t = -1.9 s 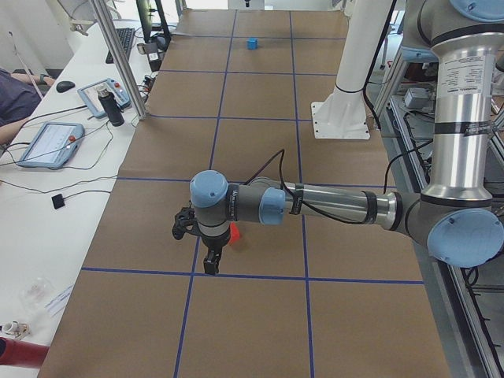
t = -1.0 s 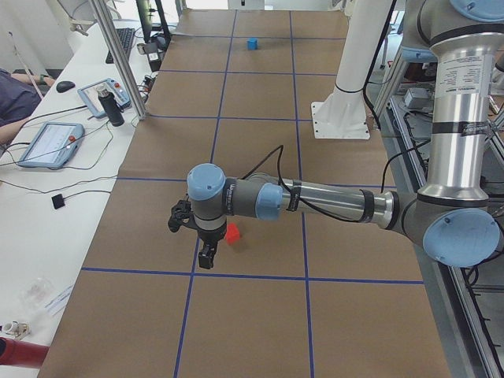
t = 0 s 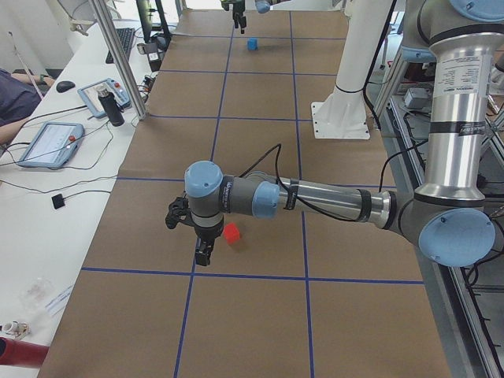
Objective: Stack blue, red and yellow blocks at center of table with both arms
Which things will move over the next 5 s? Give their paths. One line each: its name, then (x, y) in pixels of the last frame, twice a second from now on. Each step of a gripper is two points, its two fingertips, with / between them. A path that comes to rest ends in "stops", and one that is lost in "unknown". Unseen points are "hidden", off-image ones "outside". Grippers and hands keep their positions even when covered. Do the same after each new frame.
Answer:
blue block: (252, 44) (252, 44) (252, 44) (252, 44) (252, 44) (252, 43) (250, 41) (237, 33) (235, 53) (234, 78) (234, 100)
robot's right gripper: (243, 34)/(237, 29) (249, 42)/(242, 37) (254, 42)/(245, 38) (255, 44)/(246, 40) (257, 45)/(248, 41) (257, 45)/(249, 41) (255, 44)/(250, 41) (243, 34)/(238, 31) (233, 51)/(231, 47) (231, 91)/(231, 85) (235, 103)/(236, 97)

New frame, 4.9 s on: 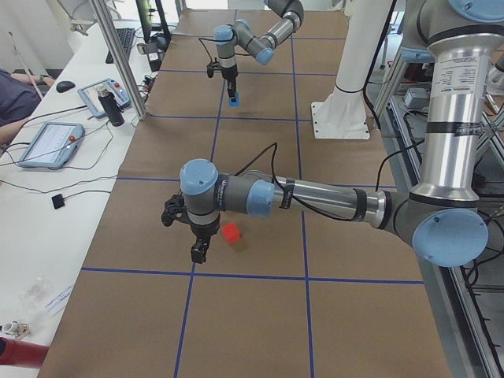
blue block: (234, 99) (236, 104) (239, 109) (240, 112) stops
robot's left gripper: (202, 260)/(213, 234) (202, 260)/(213, 235) (202, 261)/(213, 236) (201, 264)/(211, 238) (198, 268)/(210, 243) (195, 258)/(207, 233) (211, 232)/(214, 209) (229, 235)/(226, 213) (230, 242)/(225, 222) (230, 243)/(225, 223) (233, 244)/(229, 226)
robot's right gripper: (234, 102)/(235, 96) (239, 110)/(239, 104) (240, 112)/(240, 106) (241, 115)/(241, 109) (241, 116)/(241, 108) (238, 113)/(239, 103) (224, 86)/(226, 78) (219, 63)/(219, 55) (219, 57)/(218, 50) stops

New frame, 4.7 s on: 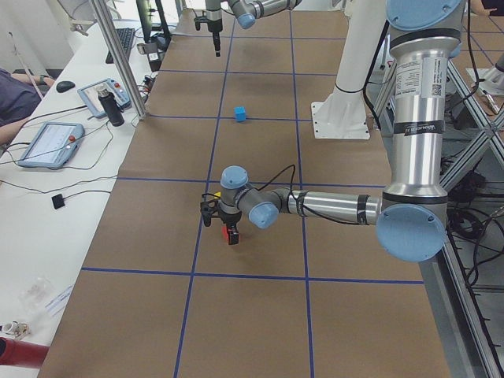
red block: (231, 233) (231, 231) (231, 225) (231, 178) (231, 130) (232, 108) (234, 103) (236, 103) (238, 104) stops
robot's left gripper: (231, 243)/(226, 224) (234, 243)/(230, 229) (234, 236)/(231, 225) (221, 187)/(221, 177) (229, 129)/(229, 122) (237, 111)/(236, 105) (237, 109)/(236, 102) (240, 110)/(238, 104) (242, 111)/(240, 105) (243, 111)/(241, 103) (242, 110)/(240, 99)

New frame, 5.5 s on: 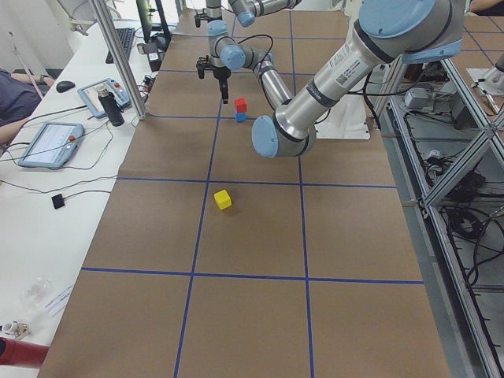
robot's left gripper: (225, 105)/(224, 92) (210, 142)/(213, 128) (214, 186)/(215, 169) (213, 198)/(210, 181) (218, 205)/(215, 188) (224, 204)/(220, 188) (228, 205)/(223, 189) (228, 207)/(224, 191) (229, 209)/(224, 194) (227, 208)/(223, 195) (222, 202)/(220, 193)

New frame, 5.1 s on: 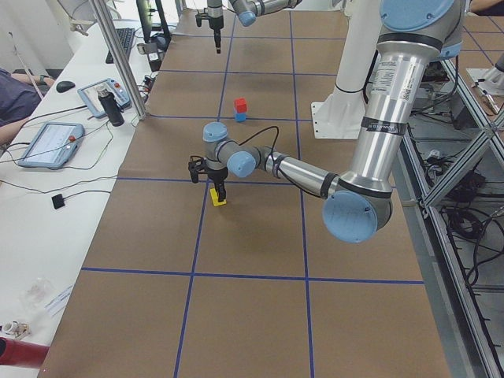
yellow block: (218, 196) (217, 161) (221, 119) (229, 107) (238, 94) stops
robot's left gripper: (221, 201)/(218, 192) (213, 176)/(213, 167) (225, 121)/(224, 114) (242, 94)/(239, 88) (242, 96)/(240, 91) (241, 98)/(239, 92) (240, 100)/(238, 94) (242, 101)/(239, 95) (242, 101)/(240, 95) (243, 99)/(239, 89) (242, 91)/(240, 79)
robot's right gripper: (220, 54)/(219, 47) (220, 54)/(219, 46) (219, 50)/(219, 42) (218, 34)/(218, 27) (223, 14)/(223, 7) (228, 7)/(228, 2) (229, 7)/(229, 1) (228, 7)/(228, 1) (228, 7)/(228, 1) (228, 7)/(228, 1) (228, 1)/outside

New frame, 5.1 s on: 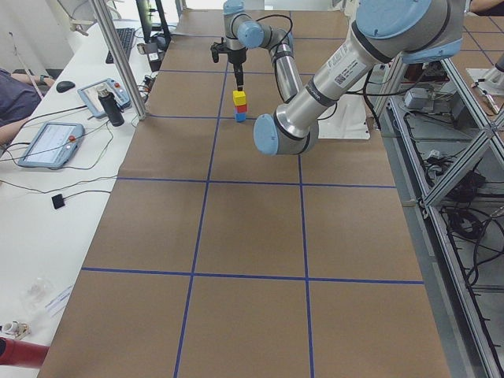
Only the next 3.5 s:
robot's left gripper: (240, 92)/(239, 80) (208, 128)/(215, 114) (190, 203)/(200, 183) (199, 246)/(209, 221) (200, 269)/(210, 242) (203, 277)/(212, 250) (202, 275)/(211, 248) (200, 273)/(209, 246)
robot's right gripper: (228, 1)/outside (235, 1)/outside (241, 2)/outside (244, 2)/outside (246, 4)/outside (247, 4)/outside (250, 5)/outside (253, 6)/(255, 1)

